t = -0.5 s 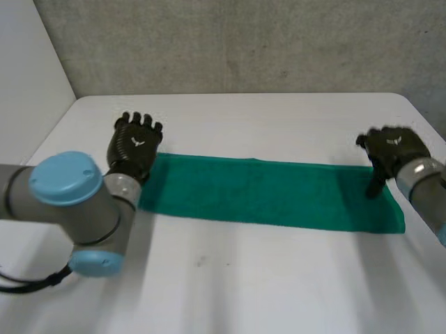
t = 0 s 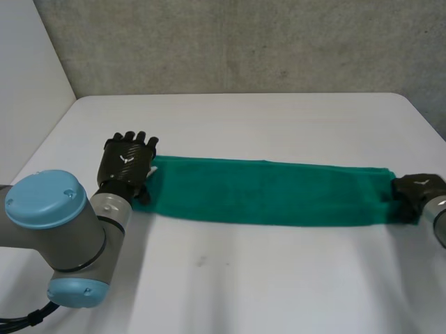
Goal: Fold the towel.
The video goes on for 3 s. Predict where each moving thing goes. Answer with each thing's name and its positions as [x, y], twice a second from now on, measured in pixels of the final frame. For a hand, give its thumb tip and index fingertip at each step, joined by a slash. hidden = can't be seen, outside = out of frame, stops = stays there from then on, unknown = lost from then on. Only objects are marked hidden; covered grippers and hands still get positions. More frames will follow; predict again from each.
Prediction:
green towel: [270, 192] [268, 195] [265, 198] [262, 201] [251, 203] [240, 206] [229, 208]
left robot hand: [146, 201]/[154, 139] [161, 203]/[170, 141] [176, 205]/[185, 142] [192, 207]/[201, 143] [181, 184]/[188, 118] [171, 160]/[175, 92] [160, 136]/[162, 66]
right robot hand: [399, 216]/[394, 189] [376, 209]/[370, 180] [354, 202]/[347, 171] [332, 194]/[323, 161] [328, 170]/[323, 124] [323, 145]/[322, 86] [319, 120]/[321, 48]

